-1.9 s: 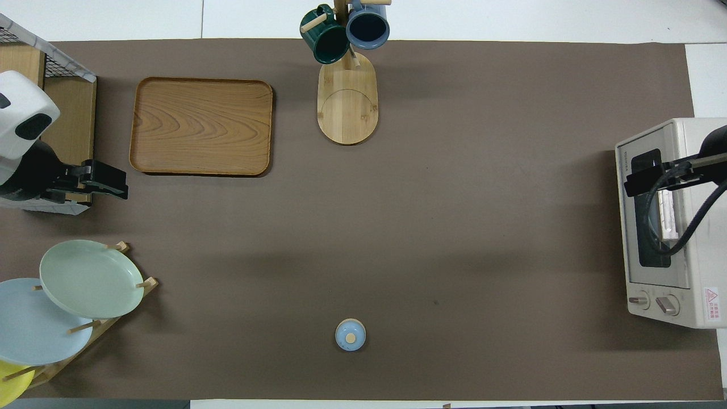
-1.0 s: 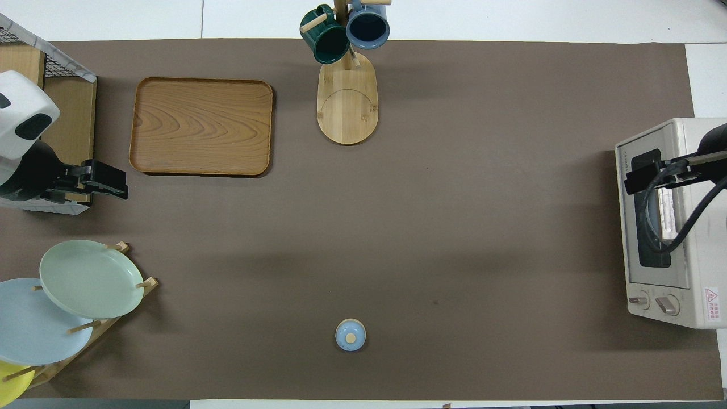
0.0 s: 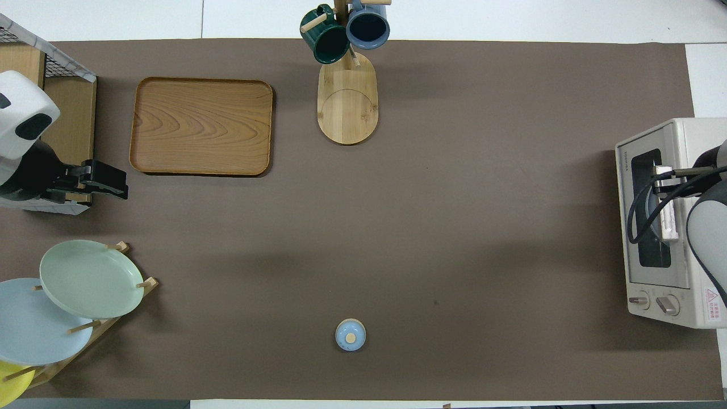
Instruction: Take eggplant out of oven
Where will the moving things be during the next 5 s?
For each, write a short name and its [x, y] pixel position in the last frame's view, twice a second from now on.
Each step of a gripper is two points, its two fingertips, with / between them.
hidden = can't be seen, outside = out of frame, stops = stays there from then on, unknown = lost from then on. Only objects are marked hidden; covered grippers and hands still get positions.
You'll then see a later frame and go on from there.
toaster oven door: [654, 206] [654, 206] [654, 206] [654, 206] [651, 206] [634, 206] [614, 208] [598, 210] [591, 212] stops
robot's right gripper: [665, 193]/[664, 193] [666, 197]/[666, 197] [659, 206]/[658, 206] [659, 206]/[658, 206] [653, 207]/[653, 207] [626, 207]/[625, 207] [585, 206]/[584, 206] [558, 202]/[558, 202] [547, 204]/[547, 204] stops

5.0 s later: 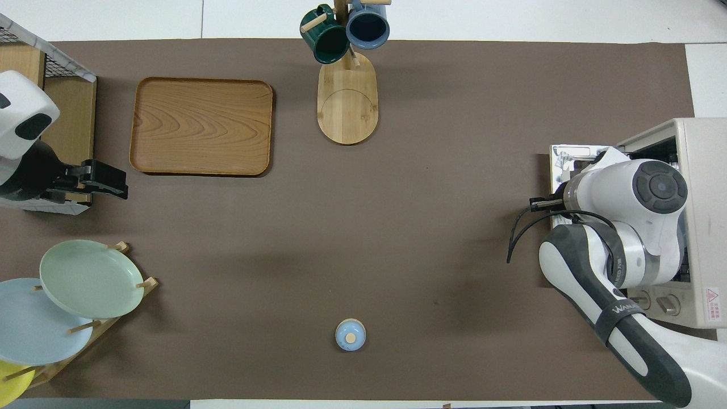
light blue plate: hidden hidden hidden hidden hidden hidden hidden hidden [562, 188] [467, 207] [392, 220]
dark purple eggplant: hidden hidden hidden hidden hidden hidden hidden hidden [576, 167] [483, 184] [409, 199]
robot's left gripper: [120, 190]/[60, 195] [120, 190]/[60, 195] [120, 190]/[60, 195] [120, 190]/[60, 195] [120, 190]/[60, 195] [120, 190]/[60, 195] [120, 190]/[60, 195] [120, 190]/[60, 195] [117, 189]/[57, 194] [102, 182]/[42, 189] [90, 175]/[30, 184]
robot's right gripper: [544, 204]/[543, 204] [549, 203]/[548, 203] [551, 199]/[551, 199] [552, 189]/[551, 190] [570, 196]/[550, 198] [608, 201]/[582, 205] [598, 202]/[581, 205] [588, 203]/[585, 204] [499, 207]/[498, 208] [420, 226]/[419, 226] [340, 237]/[339, 237]

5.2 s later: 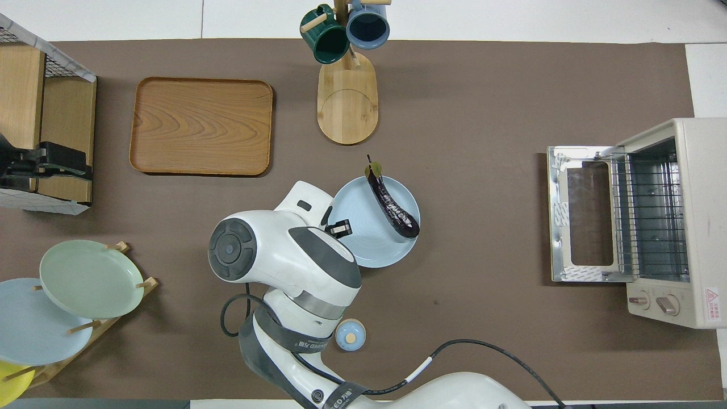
toaster oven door: [587, 214] [587, 214] [587, 214] [587, 214] [587, 214] [587, 214] [587, 214] [587, 214] [588, 214] [597, 212] [621, 207]
dark purple eggplant: [391, 202] [382, 210] [375, 210] stops
robot's left gripper: [84, 172]/[24, 182] [78, 169]/[19, 179] [79, 168]/[19, 179] [107, 161]/[50, 181] [234, 171]/[191, 204] [319, 174]/[294, 214] [365, 182]/[348, 222] [377, 186]/[363, 224] [376, 195]/[363, 230] [376, 199]/[365, 227] [375, 201]/[366, 227]
robot's right gripper: [334, 234]/[333, 235] [326, 241]/[325, 241] [337, 229]/[320, 234] [447, 191]/[446, 191] [505, 214]/[504, 214] [529, 215]/[528, 215] [536, 215]/[536, 215] [541, 213]/[540, 213] [543, 214]/[543, 214] [556, 210]/[556, 210] [600, 206]/[599, 206]

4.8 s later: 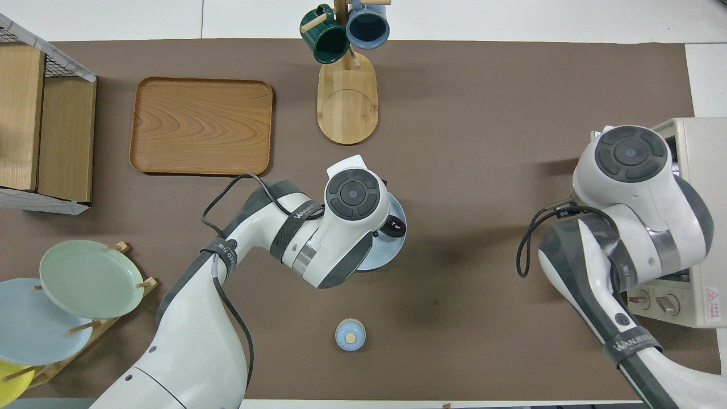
toaster oven door: [611, 208] [637, 206] [652, 206] stops
dark purple eggplant: [374, 210] [359, 197] [315, 168] [241, 144] [208, 123] [206, 117] stops
robot's left gripper: [375, 200]/[365, 228] [370, 205]/[365, 217] [320, 165]/[313, 178] [237, 138]/[225, 145] [206, 123]/[194, 126] [208, 119]/[196, 120] [213, 117]/[188, 121] [189, 104]/[145, 111] [142, 123]/[88, 131] [135, 189]/[78, 197] [126, 206]/[65, 213]
robot's right gripper: [581, 207]/[581, 207] [634, 204]/[633, 204] [662, 204]/[662, 204] [659, 190]/[659, 190] [657, 187]/[625, 192] [676, 180]/[617, 191] [679, 179]/[619, 190] [674, 182]/[615, 193] [677, 182]/[617, 193] stops

